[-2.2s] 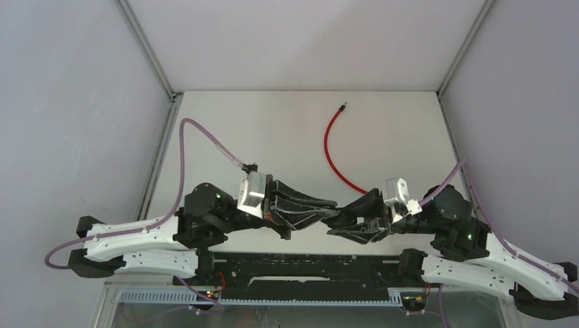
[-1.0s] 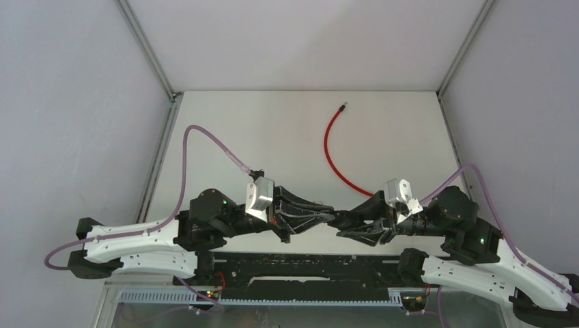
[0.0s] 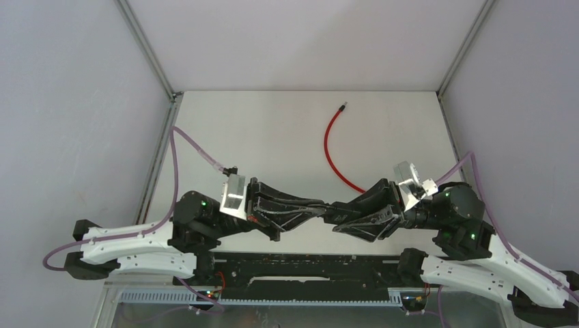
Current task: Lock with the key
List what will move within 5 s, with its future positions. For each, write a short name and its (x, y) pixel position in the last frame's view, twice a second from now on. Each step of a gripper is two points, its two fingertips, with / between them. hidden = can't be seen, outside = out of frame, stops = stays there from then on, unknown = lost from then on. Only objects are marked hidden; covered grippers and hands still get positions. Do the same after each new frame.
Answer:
black padlock: (335, 212) (334, 221) (333, 231) (319, 213) (313, 206) (312, 203) (319, 192) (324, 182) stops
robot's left gripper: (323, 208)/(323, 208) (320, 206)/(320, 206) (331, 227)/(331, 227) (304, 205)/(304, 205) (300, 200)/(300, 200) (294, 188)/(297, 204) (293, 179)/(305, 206) (299, 169)/(315, 186) (298, 167)/(310, 179) (305, 173)/(308, 177) (307, 175)/(309, 177)
robot's right gripper: (333, 223)/(332, 211) (330, 218)/(328, 205) (356, 210)/(352, 187) (330, 213)/(329, 189) (309, 210)/(308, 191) (311, 208)/(310, 197) (327, 187)/(330, 178) (323, 187)/(328, 179) stops

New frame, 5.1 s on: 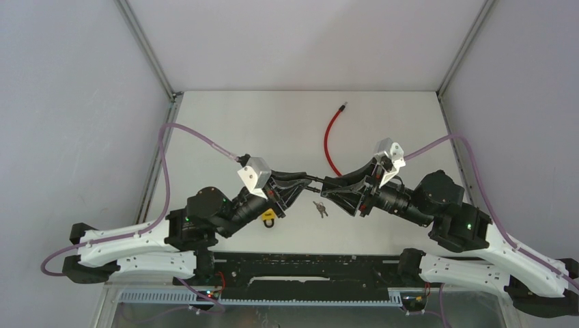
black padlock: (326, 186) (326, 183) (327, 181) (328, 176) (330, 169) (331, 161) (332, 154) (333, 145) (333, 136) (333, 124) (332, 120)
robot's left gripper: (308, 175)/(310, 178) (310, 175)/(312, 177) (313, 172)/(315, 175) (317, 170)/(319, 172) (322, 161)/(325, 163) (325, 155)/(328, 157) (323, 147)/(326, 149) (325, 139)/(328, 142) (328, 131)/(330, 134) (325, 122)/(328, 125) (330, 117)/(332, 120)
robot's right gripper: (322, 188)/(327, 180) (321, 188)/(325, 180) (320, 185)/(324, 177) (320, 181)/(324, 173) (323, 172)/(328, 165) (324, 165)/(328, 157) (318, 156)/(322, 147) (318, 149)/(322, 140) (316, 141)/(320, 130) (310, 128)/(314, 117) (308, 124)/(312, 114)

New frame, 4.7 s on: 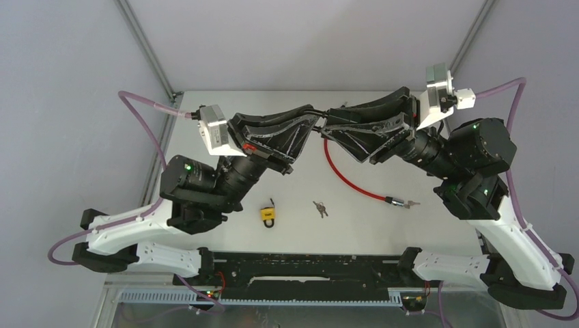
black padlock: (333, 121) (331, 120) (329, 119) (314, 117) (289, 122) (283, 157) (268, 180) (271, 177) stops
robot's left gripper: (328, 120)/(331, 123) (329, 118)/(332, 120) (330, 121)/(334, 123) (320, 114)/(323, 115) (284, 122)/(287, 122) (384, 230)/(384, 230) (387, 272)/(387, 272) (345, 218)/(350, 225) (275, 181)/(301, 186) (257, 176)/(281, 176) (261, 174)/(281, 173)
robot's right gripper: (310, 126)/(314, 115) (308, 124)/(312, 114) (311, 129)/(316, 120) (302, 121)/(306, 113) (276, 134)/(281, 125) (272, 157)/(280, 150) (295, 156)/(295, 156) (335, 153)/(337, 152) (345, 171)/(358, 170) (350, 176)/(363, 175) (351, 179)/(364, 178)

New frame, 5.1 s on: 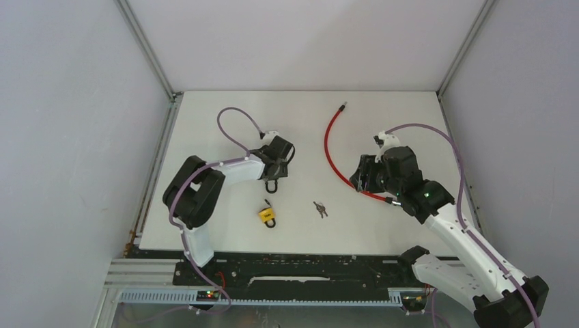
black padlock: (271, 177) (273, 179) (291, 177) (304, 200) (302, 201) (307, 199) (309, 200) (311, 200) (322, 196) (338, 189) (332, 179)
robot's left gripper: (263, 173)/(279, 171) (263, 176)/(277, 176) (291, 167)/(303, 174) (305, 193)/(311, 207) (300, 193)/(307, 211) (307, 190)/(313, 208) (310, 193)/(315, 211) (310, 193)/(315, 211) (307, 182)/(318, 209) (256, 173)/(278, 184) (294, 177)/(310, 173)
robot's right gripper: (352, 179)/(365, 178) (359, 176)/(371, 174) (361, 177)/(370, 171) (351, 204)/(356, 189) (337, 187)/(342, 181) (319, 199)/(328, 192) (313, 201)/(324, 195) (305, 205)/(314, 201) (313, 198)/(319, 195) (336, 194)/(343, 190) (333, 183)/(340, 177)

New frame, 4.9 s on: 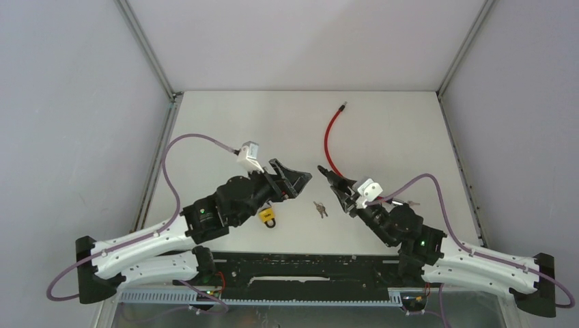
black padlock: (332, 178) (329, 185) (330, 188) (328, 185) (321, 184) (311, 196) (304, 222) (301, 237) (301, 241) (304, 235) (307, 228)
robot's left gripper: (292, 177)/(309, 174) (310, 172)/(320, 167) (316, 175)/(325, 170) (322, 176)/(322, 175) (318, 175)/(318, 175) (311, 178)/(311, 178) (304, 221)/(304, 221) (308, 240)/(308, 240) (307, 240)/(307, 240) (308, 241)/(308, 241) (309, 229)/(309, 243)
robot's right gripper: (333, 184)/(340, 178) (328, 189)/(334, 181) (326, 190)/(333, 183) (329, 194)/(334, 187) (320, 212)/(330, 192) (323, 219)/(337, 191) (333, 219)/(337, 191) (320, 234)/(316, 216) (317, 242)/(313, 228) (311, 239)/(309, 231) (311, 235)/(311, 233)

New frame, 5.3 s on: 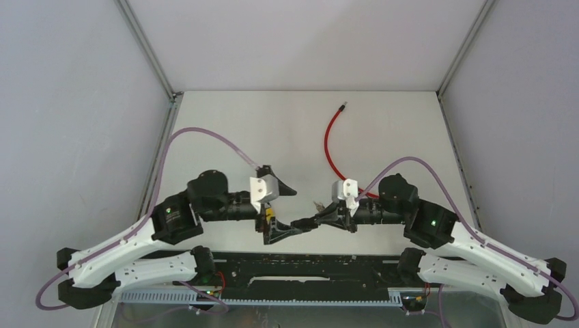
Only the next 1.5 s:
black padlock: (308, 223) (305, 207) (304, 201) (307, 197)
robot's left gripper: (298, 195)/(303, 229) (297, 187)/(305, 216) (301, 189)/(305, 213) (305, 195)/(306, 207)
robot's right gripper: (315, 218)/(315, 217) (321, 199)/(321, 198) (321, 197)/(322, 195) (328, 191)/(328, 190)

